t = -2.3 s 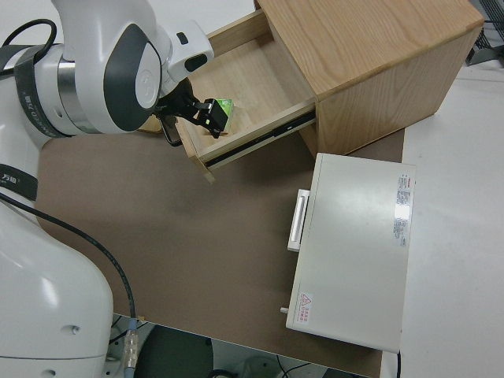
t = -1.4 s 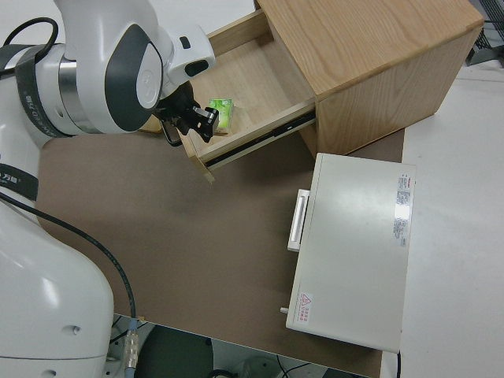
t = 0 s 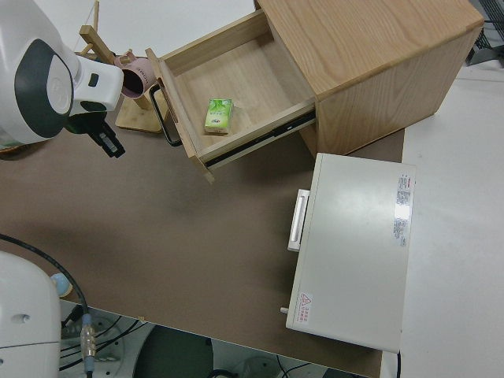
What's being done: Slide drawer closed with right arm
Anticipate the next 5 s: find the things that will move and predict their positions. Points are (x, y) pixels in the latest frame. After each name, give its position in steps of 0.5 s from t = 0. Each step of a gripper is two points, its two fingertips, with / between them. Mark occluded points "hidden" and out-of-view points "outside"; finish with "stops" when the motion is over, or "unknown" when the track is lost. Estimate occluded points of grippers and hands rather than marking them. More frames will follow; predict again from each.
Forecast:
wooden drawer with black handle: (232, 93) (232, 93) (232, 93) (232, 93) (232, 93) (236, 91) (246, 86) (257, 81) (272, 73) (287, 66) (305, 57)
small green carton: (219, 116) (219, 116) (219, 116) (219, 116) (219, 116) (224, 113) (234, 109) (245, 103) (261, 96) (276, 88) (285, 83)
black robot gripper: (117, 158)/(124, 152) (116, 164)/(124, 159) (121, 168)/(129, 162) (135, 166)/(142, 160) (149, 165)/(156, 159) (163, 160)/(170, 154) (179, 151)/(186, 145) (195, 143)/(202, 136) (209, 133)/(216, 126) (222, 123)/(230, 116) (240, 114)/(247, 108)

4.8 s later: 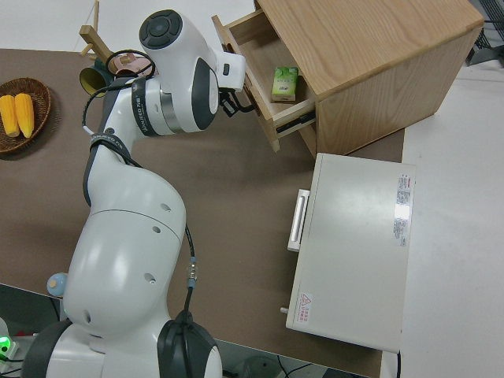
wooden drawer with black handle: (296, 61) (319, 50) (343, 39) (344, 39) stops
black robot gripper: (231, 117)/(238, 110) (254, 110)/(261, 104) (278, 104)/(285, 98) (279, 104)/(286, 97) (280, 103)/(287, 97) (274, 103)/(281, 96) (254, 107)/(262, 99) (245, 123)/(253, 113) (240, 141)/(248, 129) (234, 159)/(242, 144) (235, 155)/(244, 140)

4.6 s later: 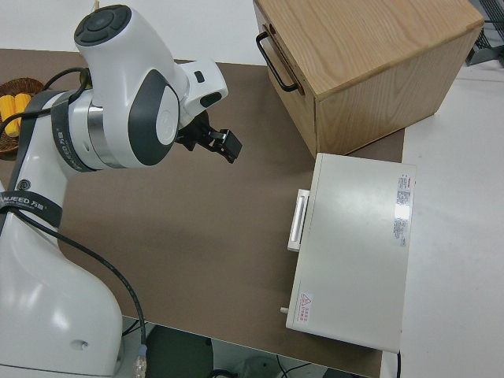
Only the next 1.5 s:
black robot gripper: (233, 162)/(241, 147) (236, 154)/(244, 139) (239, 145)/(248, 130) (241, 139)/(250, 123)

